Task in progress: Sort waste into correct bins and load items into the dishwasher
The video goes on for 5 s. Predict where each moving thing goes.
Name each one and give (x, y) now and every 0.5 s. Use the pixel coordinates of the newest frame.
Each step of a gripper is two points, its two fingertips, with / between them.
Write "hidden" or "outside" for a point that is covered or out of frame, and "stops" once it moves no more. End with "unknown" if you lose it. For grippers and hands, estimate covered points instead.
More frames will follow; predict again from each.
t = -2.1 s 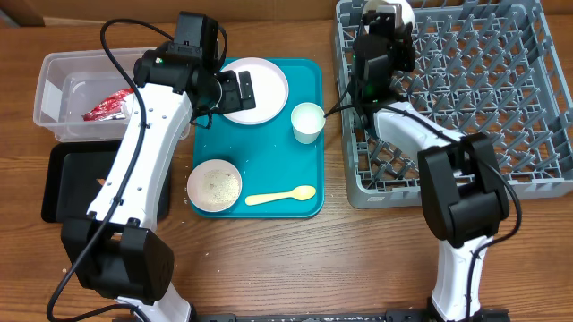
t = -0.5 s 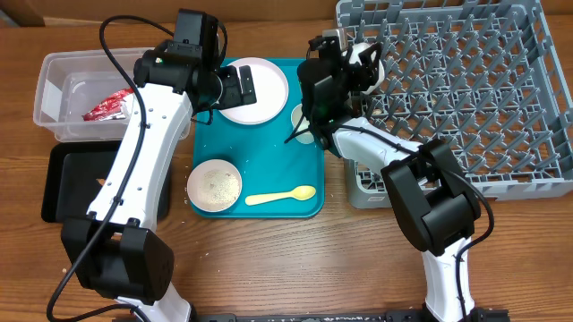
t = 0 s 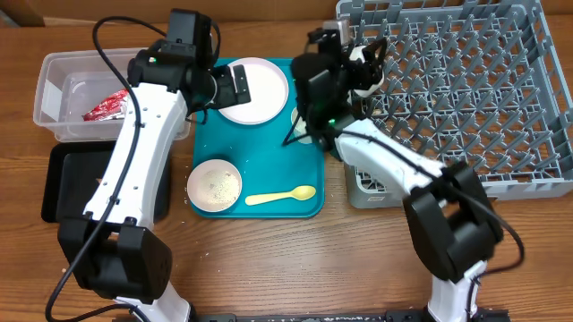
white cup: (307, 123) (307, 123) (306, 125) (304, 127) (302, 120) (284, 96) (269, 79) (276, 73) (283, 67) (290, 67) (302, 72)
robot's left gripper: (199, 104)/(243, 92) (201, 102)/(244, 97) (266, 104)/(297, 116) (286, 117)/(295, 119) (297, 122)/(297, 122) (243, 81)/(243, 81) (252, 74)/(252, 74) (257, 71)/(257, 70) (268, 71)/(268, 71) (269, 69)/(269, 69) (283, 76)/(283, 76)
robot's right gripper: (354, 48)/(383, 47) (310, 97)/(349, 91) (389, 88)/(432, 96) (403, 98)/(442, 107) (392, 103)/(429, 110) (333, 83)/(360, 84) (290, 97)/(303, 85) (285, 99)/(298, 86) (294, 90)/(307, 77) (305, 85)/(313, 64) (305, 87)/(313, 64)

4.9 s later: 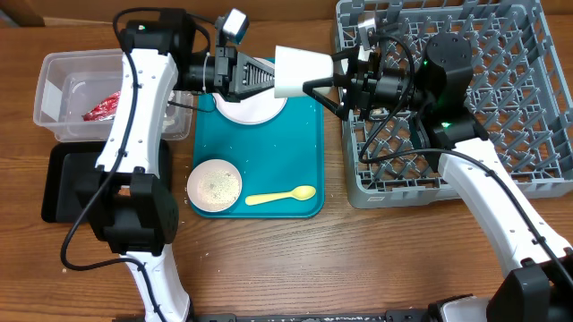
white cup: (303, 72) (300, 72) (303, 72) (349, 55) (384, 91) (415, 136) (411, 144) (406, 152) stops
robot's left gripper: (282, 76)/(282, 76) (283, 78)/(283, 78) (283, 83)/(283, 79) (282, 85)/(283, 81) (264, 93)/(272, 92) (251, 96)/(262, 94) (248, 99)/(260, 97) (248, 99)/(260, 98) (247, 105)/(257, 103) (216, 108)/(232, 108) (233, 158)/(248, 158)
robot's right gripper: (305, 87)/(313, 64) (306, 85)/(312, 67) (312, 83)/(316, 65) (358, 65)/(364, 57) (387, 91)/(408, 98) (411, 132)/(442, 138) (406, 144)/(435, 149) (396, 155)/(425, 160) (390, 139)/(431, 147) (351, 120)/(390, 124) (326, 120)/(363, 121)

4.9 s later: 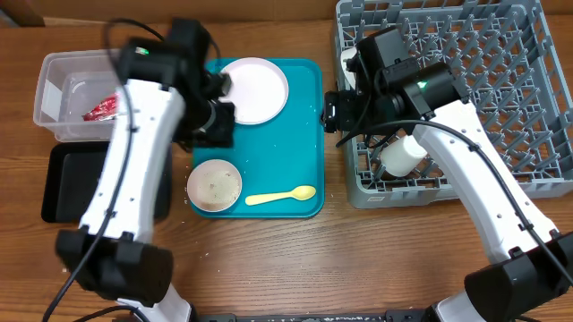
small pink bowl: (214, 185) (214, 185) (214, 185) (215, 170) (179, 160) (129, 158) (104, 157) (93, 153) (95, 156) (76, 151) (69, 156)
rice: (218, 187) (218, 187) (218, 187) (218, 174) (181, 164) (124, 165) (101, 173) (89, 186) (94, 196) stops
robot's left gripper: (221, 148)/(235, 147) (237, 187)/(254, 187) (235, 191)/(245, 192) (240, 183)/(240, 183) (209, 156)/(209, 156) (144, 145)/(144, 145) (109, 145)/(109, 145) (98, 145)/(98, 145) (98, 153)/(98, 153) (79, 153)/(79, 153) (71, 157)/(71, 157)
robot's right gripper: (323, 120)/(361, 122) (329, 119)/(367, 122) (329, 121)/(368, 123) (330, 121)/(369, 123) (331, 121)/(370, 123) (331, 121)/(370, 123) (332, 123)/(371, 124) (333, 127)/(372, 128) stops

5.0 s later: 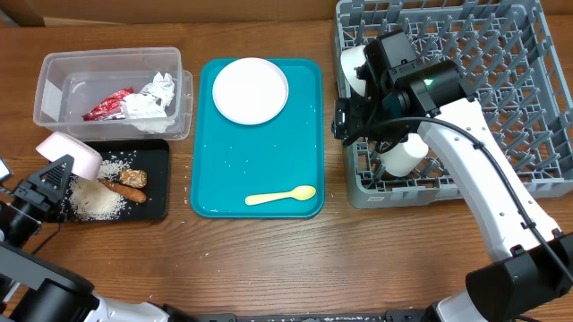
small pink bowl: (69, 156) (81, 148) (199, 86) (231, 125) (251, 149) (252, 149) (252, 149) (252, 149) (309, 117) (366, 84) (423, 52)
robot's left gripper: (71, 157)/(71, 157) (86, 149)/(86, 149) (214, 93)/(214, 93) (283, 146)/(283, 146) (270, 158)/(281, 161) (235, 116)/(258, 117) (178, 92)/(202, 84) stops
robot's right gripper: (334, 129)/(374, 131) (334, 129)/(373, 130) (333, 128)/(373, 129) (332, 125)/(372, 126) (331, 122)/(371, 124) (326, 116)/(364, 118) (271, 133)/(298, 134) (278, 147)/(293, 149) (290, 156)/(290, 156) (359, 104)/(359, 104) (446, 70)/(446, 70)

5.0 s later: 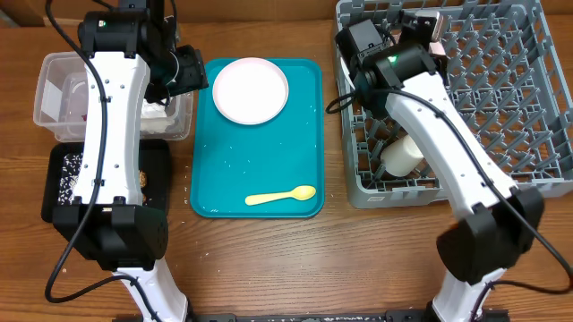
small pink bowl: (423, 52) (442, 45) (459, 18) (445, 30) (432, 44) (418, 59) (407, 70) hidden (405, 72) stops
robot's left gripper: (175, 93)/(205, 84) (175, 92)/(205, 82) (175, 89)/(204, 80) (174, 88)/(204, 78) (173, 85)/(206, 74) stops
robot's right gripper: (446, 70)/(446, 70) (461, 54)/(462, 54) (476, 28)/(477, 28) (461, 35)/(461, 35) (453, 40)/(454, 40) (415, 50)/(432, 44) (387, 55)/(422, 42) (319, 42)/(365, 32) (274, 85)/(298, 87) (274, 110)/(283, 112) (277, 109)/(286, 111)

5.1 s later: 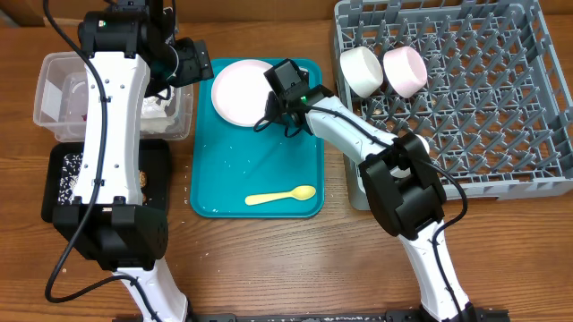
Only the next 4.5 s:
pale pink plate: (249, 92) (248, 116) (278, 112) (350, 57) (460, 27) (493, 34) (475, 40) (470, 45) (468, 58) (466, 59)
robot's right gripper: (277, 110)/(286, 111) (288, 127)/(288, 127) (317, 111)/(317, 111) (404, 60)/(404, 60) (496, 54)/(496, 54) (513, 68)/(513, 68) (508, 66)/(508, 66) (502, 70)/(503, 70) (460, 73)/(503, 85) (347, 86)/(380, 95)

